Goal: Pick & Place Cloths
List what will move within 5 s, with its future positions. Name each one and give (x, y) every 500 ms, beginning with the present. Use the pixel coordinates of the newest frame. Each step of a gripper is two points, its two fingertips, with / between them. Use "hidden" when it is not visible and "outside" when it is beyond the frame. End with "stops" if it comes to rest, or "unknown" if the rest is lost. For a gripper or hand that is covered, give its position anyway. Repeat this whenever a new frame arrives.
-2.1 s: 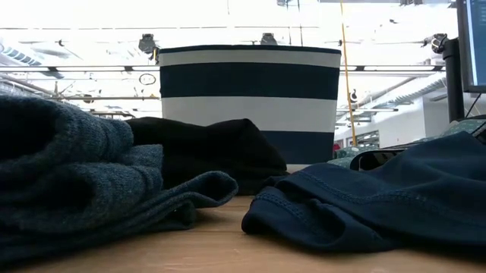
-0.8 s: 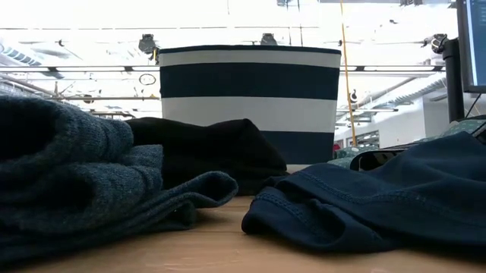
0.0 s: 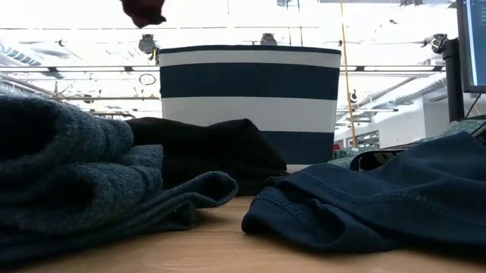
dark red cloth: (144, 9) (106, 20) (117, 46) (103, 91) (112, 119) (115, 135) hidden hidden hidden hidden hidden
robot's left gripper: outside outside (132, 19)/(132, 19) (122, 69)/(122, 69) (122, 112)/(122, 112) (126, 124)/(128, 124) (122, 118)/(136, 115) (132, 74)/(145, 62) (140, 22)/outside outside outside

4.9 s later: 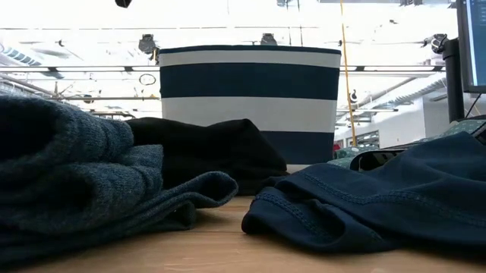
navy blue cloth: (384, 199) (384, 199) (384, 199) (384, 199) (384, 201) (384, 199) (375, 185) (328, 122) (280, 60) (239, 9) (227, 6)
robot's right gripper: outside outside outside/(451, 38) outside/(445, 108) outside/(436, 166) outside/(443, 219) (458, 158)/(452, 159) outside outside outside outside

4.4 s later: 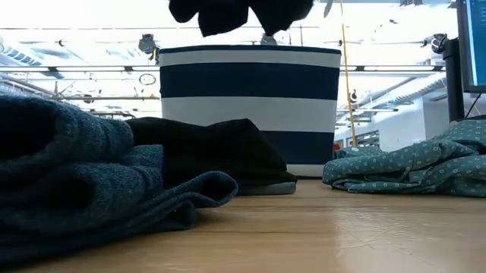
navy blue cloth: (241, 10) (229, 7) (217, 3) (203, 1) (186, 1) (201, 0) (223, 0) (155, 2) (130, 5) (117, 15) (103, 37)
robot's left gripper: outside outside outside outside outside outside outside outside outside outside (118, 24)/(121, 23)

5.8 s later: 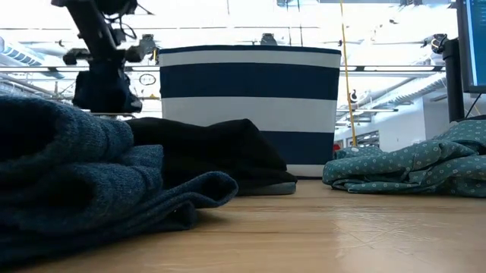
navy blue cloth: (105, 91) (109, 111) (111, 122) (117, 132) hidden hidden hidden hidden hidden hidden hidden
robot's left gripper: (122, 86)/(126, 86) (127, 113)/(130, 113) (123, 123)/(129, 122) (123, 124)/(141, 120) (133, 104)/(152, 91) (139, 56)/(142, 52) outside outside outside outside outside

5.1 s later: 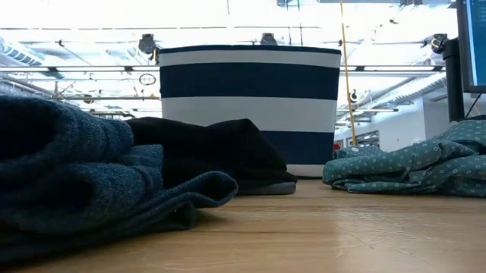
blue denim garment: (85, 183) (85, 183) (85, 183) (85, 183) (85, 183) (85, 183) (85, 183) (83, 189) (86, 186) (117, 174) (155, 161)
robot's left gripper: outside outside outside outside (43, 19)/outside (77, 49)/outside (60, 145)/(146, 93) (27, 215)/(117, 186) (59, 221)/(78, 215) (71, 206)/(72, 205) (72, 156)/(72, 155)

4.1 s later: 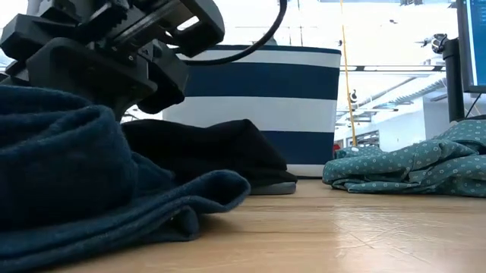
blue denim garment: (87, 185) (125, 172) (163, 159) (212, 129) (272, 46) (279, 5) (258, 2) (215, 6) (175, 10) (135, 14) (113, 24)
robot's left gripper: (68, 219)/(73, 217) (75, 202)/(76, 201) (74, 127)/(74, 127) outside outside outside outside outside outside outside outside

